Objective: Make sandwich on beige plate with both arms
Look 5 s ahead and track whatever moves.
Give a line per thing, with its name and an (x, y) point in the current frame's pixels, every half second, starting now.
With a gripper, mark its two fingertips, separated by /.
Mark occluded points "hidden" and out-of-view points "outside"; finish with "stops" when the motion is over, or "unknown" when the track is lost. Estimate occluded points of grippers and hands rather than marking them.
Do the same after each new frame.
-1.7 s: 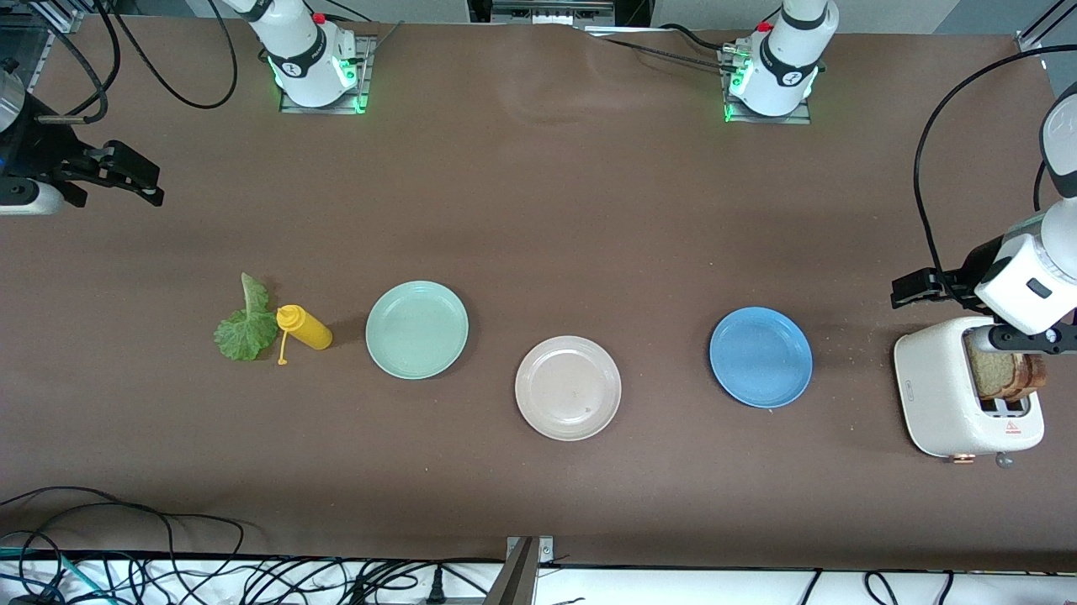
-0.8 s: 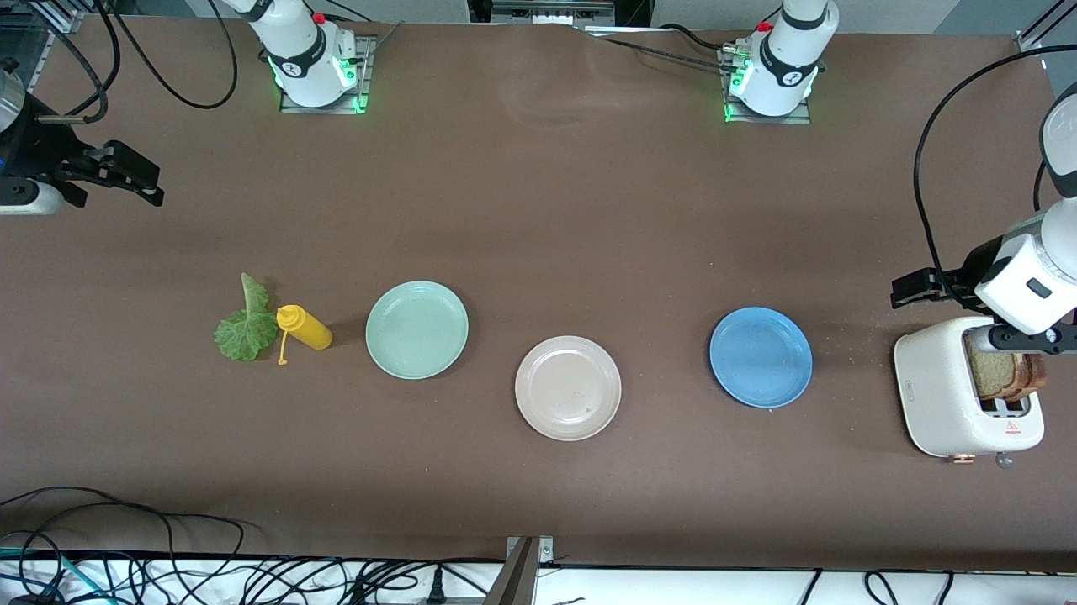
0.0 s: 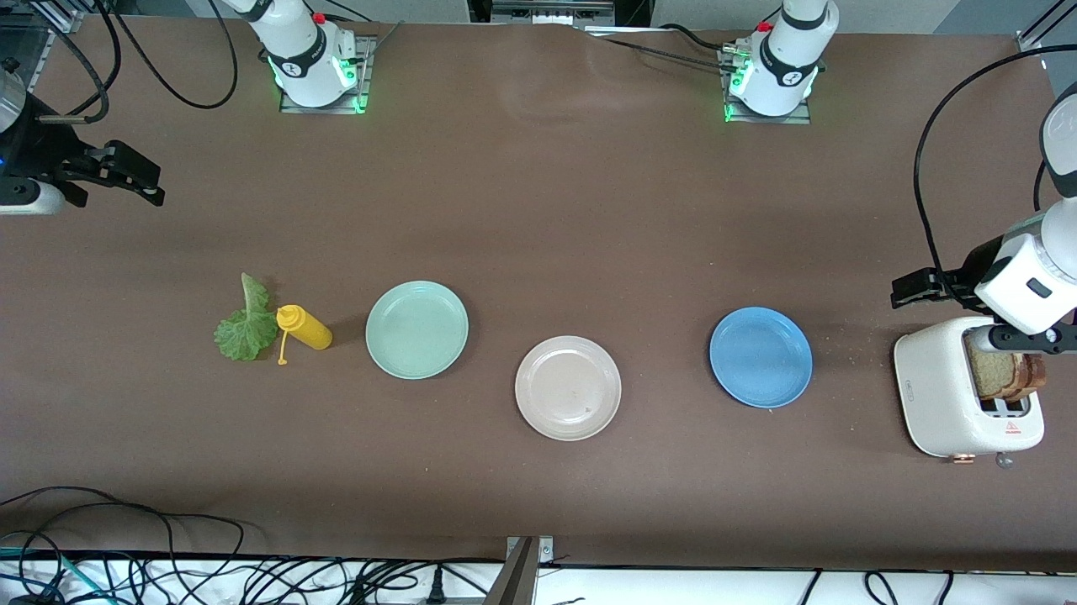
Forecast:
robot's right gripper: (87, 201)/(157, 200) (90, 202)/(161, 201) (96, 203)/(168, 200) (99, 203)/(171, 200) (101, 204)/(172, 201) stops

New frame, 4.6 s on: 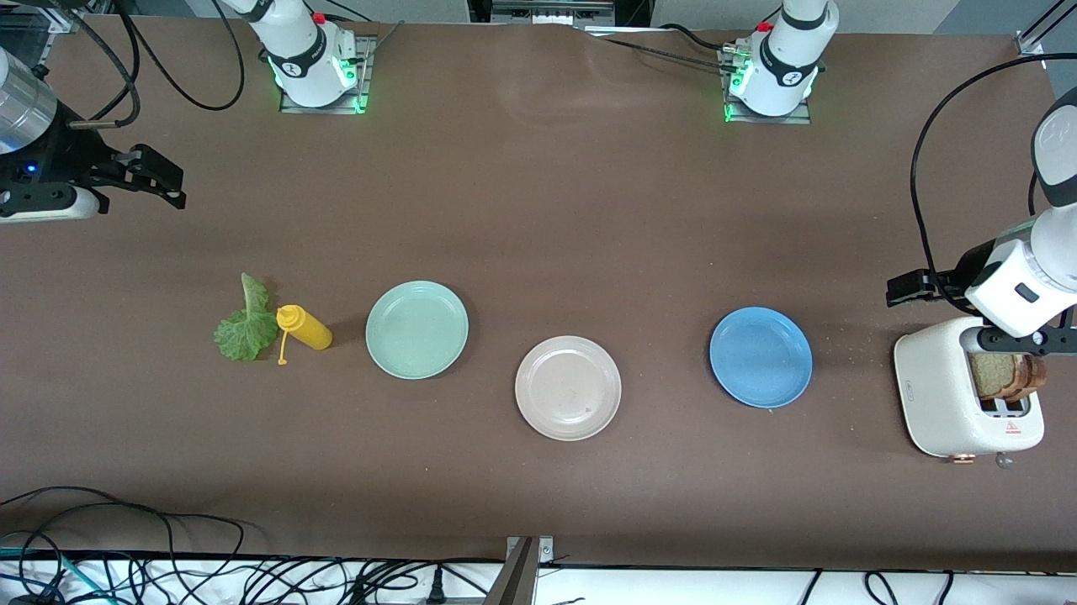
robot's left gripper: (890, 300)/(953, 301) (888, 299)/(950, 300) (894, 300)/(957, 300) (953, 297)/(1016, 299) (994, 314)/(1055, 315) (993, 347)/(1048, 349) (992, 350)/(1038, 352) (986, 356)/(1031, 358) (989, 358)/(1024, 360) (998, 360)/(1010, 361) (1004, 363)/(1009, 363)
robot's right gripper: (108, 207)/(179, 203) (107, 207)/(178, 203) (101, 205)/(172, 202) (71, 201)/(140, 203) (48, 197)/(115, 203) (64, 192)/(133, 195) (86, 196)/(155, 196) (111, 198)/(181, 195) (94, 198)/(163, 198) stops

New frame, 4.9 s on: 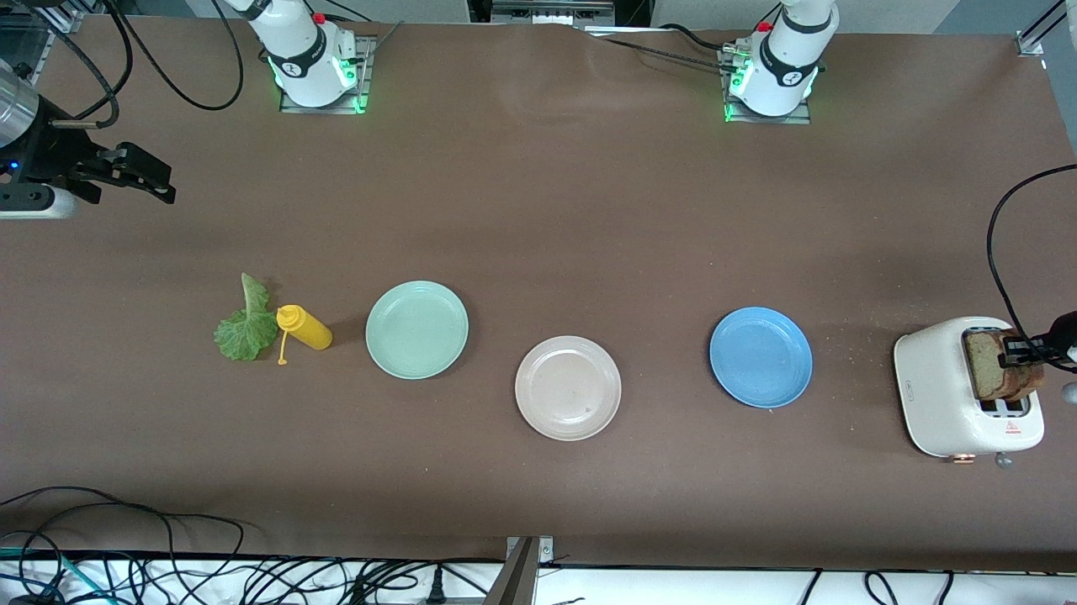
bread slice: (988, 365) (999, 363) (995, 339) (866, 331) (708, 355) (609, 377) (561, 387) (552, 391) (549, 390) (557, 388) (567, 387)
robot's left gripper: (1002, 362)/(1007, 362) (1031, 359)/(1036, 359) (1028, 327)/(1033, 327) (889, 320)/(893, 319) (724, 344)/(727, 342) (619, 372)/(622, 370) (567, 378)/(570, 376) (564, 383)/(567, 381) (559, 380)/(561, 378) (554, 389)/(577, 373) (574, 402)/(603, 380)
robot's right gripper: (100, 197)/(169, 198) (102, 198)/(170, 199) (102, 199)/(170, 199) (103, 199)/(171, 199) (104, 199)/(173, 199) (104, 200)/(172, 200) (94, 198)/(162, 200) (85, 198)/(154, 200) (84, 200)/(143, 204) (75, 199)/(142, 203) (91, 200)/(154, 202)

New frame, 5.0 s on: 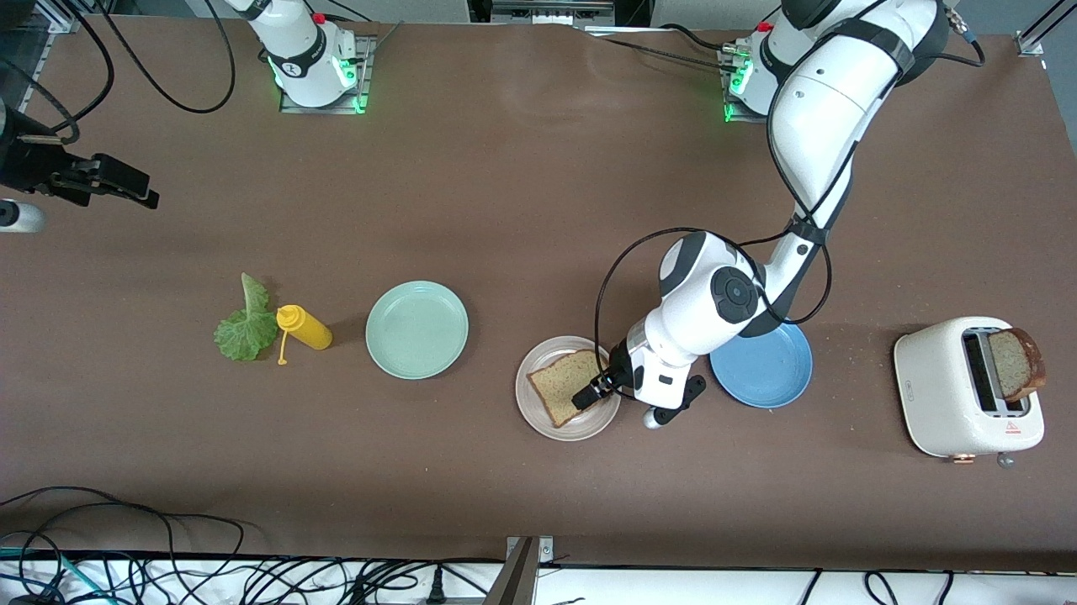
green lettuce leaf: (247, 324) (247, 324) (247, 324) (247, 324) (247, 324) (242, 328) (217, 317) (186, 301) (208, 291) (303, 304) (386, 327)
robot's left gripper: (574, 402)/(604, 380) (604, 405)/(639, 381) (695, 387)/(741, 369) (808, 359)/(863, 347) (916, 345)/(975, 342) (1003, 343)/(1061, 344) (1018, 365)/(1074, 366) (1001, 368)/(1053, 368) (998, 370)/(1051, 367) (1001, 371)/(1043, 369) (1015, 371)/(1026, 370)
robot's right gripper: (90, 200)/(154, 202) (102, 206)/(160, 211) (145, 255)/(199, 257) (198, 272)/(245, 273) (219, 301)/(261, 299) (233, 306)/(242, 305) (224, 308)/(226, 308) (177, 272)/(179, 271) (189, 260)/(192, 260) (309, 273)/(311, 274) (422, 310)/(423, 311)

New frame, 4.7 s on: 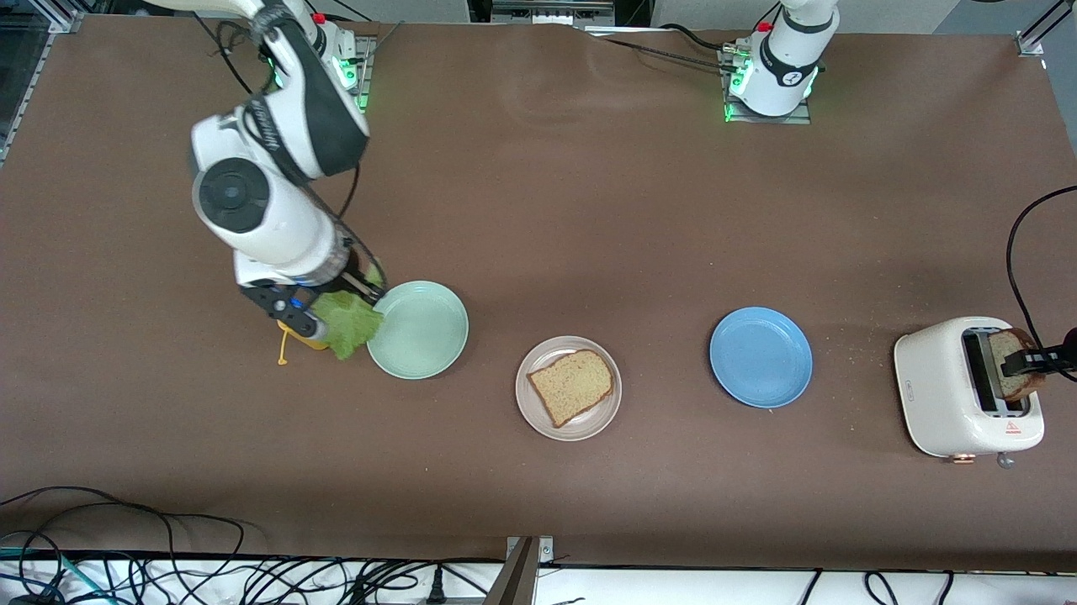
bread slice: (1013, 365) (1017, 365) (1021, 365) (1025, 365) (1026, 351) (1033, 344) (1042, 341) (1026, 335) (1021, 326) (1010, 309) (976, 303)
green lettuce leaf: (348, 316) (416, 336) (484, 355) (551, 375) stops
robot's left gripper: (1005, 371)/(1038, 370) (1018, 371)/(1024, 371) (1018, 371)/(1024, 371) (1036, 369)/(1042, 368) (1052, 350)/(1058, 350) (1064, 340)/(1070, 340) (1070, 339)/(1075, 339) (1050, 334)/(1057, 334) (1046, 326)/(1053, 325) (1035, 303)/(1041, 303) (976, 296)/(982, 296)
robot's right gripper: (362, 292)/(363, 293) (473, 337)/(474, 339) (561, 360)/(562, 361) (572, 359)/(574, 361) (558, 363)/(575, 380) (503, 337)/(539, 365) (388, 307)/(438, 329) (277, 292)/(338, 295) (210, 291)/(263, 270) (200, 297)/(222, 258) (241, 320)/(246, 274)

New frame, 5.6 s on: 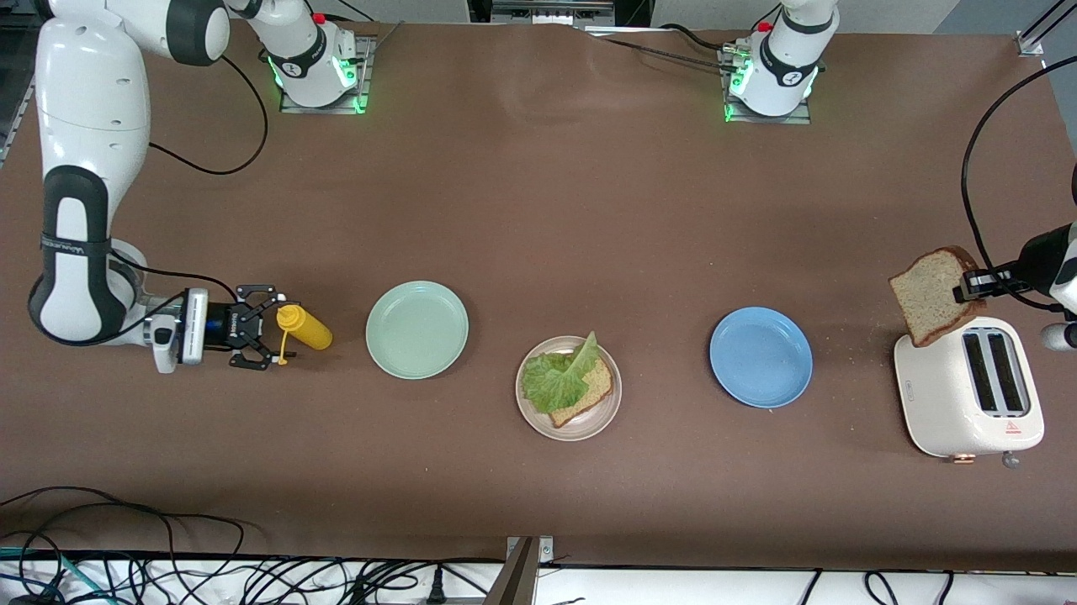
yellow mustard bottle: (305, 328) (308, 328) (316, 330) (338, 340) (380, 341) (414, 343) (417, 348) (451, 347) (476, 343) (473, 344) (466, 346)
robot's right gripper: (293, 352)/(297, 305) (315, 336)/(316, 310) (327, 329)/(327, 320) (352, 341)/(353, 335) (403, 343)/(406, 339) (421, 353)/(425, 349) (426, 365)/(430, 361) (465, 366)/(468, 362) (487, 358)/(488, 355) (482, 360)/(483, 358) (475, 366)/(477, 362)

